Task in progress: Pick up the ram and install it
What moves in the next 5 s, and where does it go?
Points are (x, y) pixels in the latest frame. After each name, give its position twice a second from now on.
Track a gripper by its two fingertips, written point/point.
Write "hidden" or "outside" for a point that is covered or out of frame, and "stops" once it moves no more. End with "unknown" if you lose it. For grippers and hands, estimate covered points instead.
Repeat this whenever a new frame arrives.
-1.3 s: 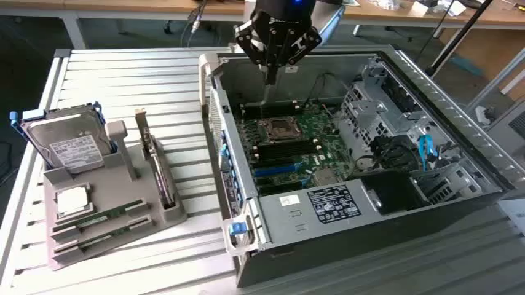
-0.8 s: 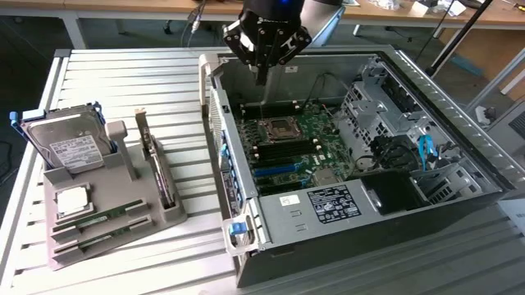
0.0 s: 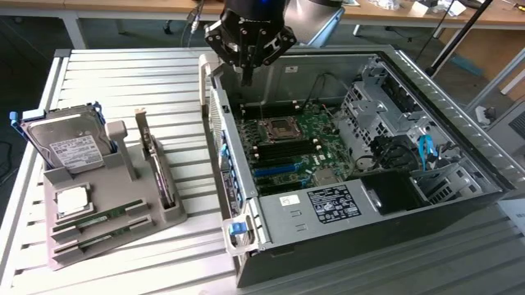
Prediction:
gripper: (245, 83)/(242, 83) (233, 84)/(230, 84) (209, 85)/(206, 85) (191, 86)/(188, 86) (175, 87)/(171, 87) (157, 88)/(154, 88) (138, 89)/(134, 89) (113, 90)/(109, 91) (99, 91)/(95, 91) (98, 92)/(94, 92) (98, 96)/(94, 96)

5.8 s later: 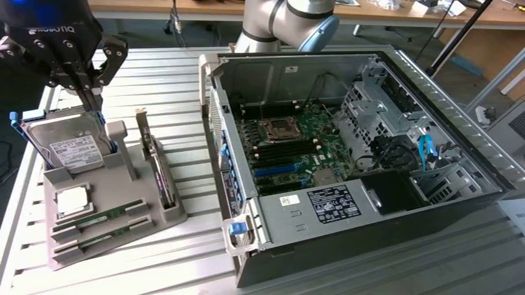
gripper: (96, 107)/(92, 108) (96, 114)/(91, 114) (94, 123)/(90, 124) (93, 131)/(89, 131) (92, 138)/(88, 138) (91, 149)/(86, 149) (90, 154)/(85, 155) stops

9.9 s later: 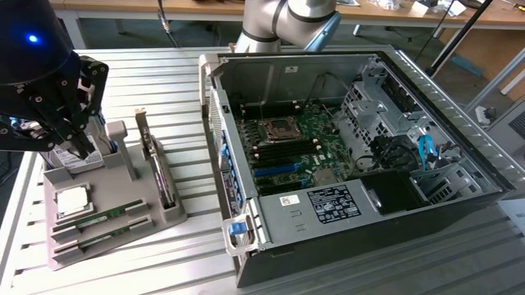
gripper: (86, 149)/(82, 152) (85, 149)/(82, 152) (85, 149)/(82, 152) (84, 149)/(82, 152) (84, 149)/(81, 152) (83, 149)/(81, 152) (82, 149)/(81, 152) (82, 149)/(81, 152) (82, 149)/(81, 152) (83, 145)/(79, 156) (85, 140)/(76, 161)

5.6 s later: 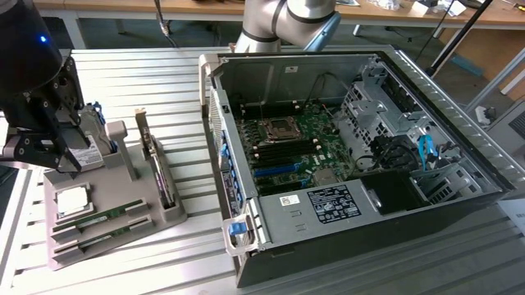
gripper: (81, 147)/(73, 168) (83, 151)/(76, 172) (85, 155)/(79, 176) (87, 158)/(81, 179) (88, 161)/(83, 182) (90, 165)/(86, 185) (93, 170)/(89, 190) (95, 174)/(92, 194) (97, 178)/(94, 197) (98, 181)/(96, 200) (100, 186)/(98, 206)

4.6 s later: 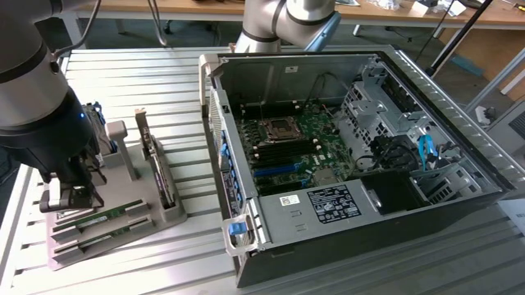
gripper: (99, 182)/(96, 202) (100, 187)/(98, 206) (101, 190)/(99, 209) (103, 193)/(101, 212) (105, 196)/(103, 215) (106, 199)/(104, 218) (106, 202)/(105, 220) (107, 204)/(105, 223) (108, 207)/(107, 226) (109, 210)/(108, 228) (110, 212)/(109, 230)

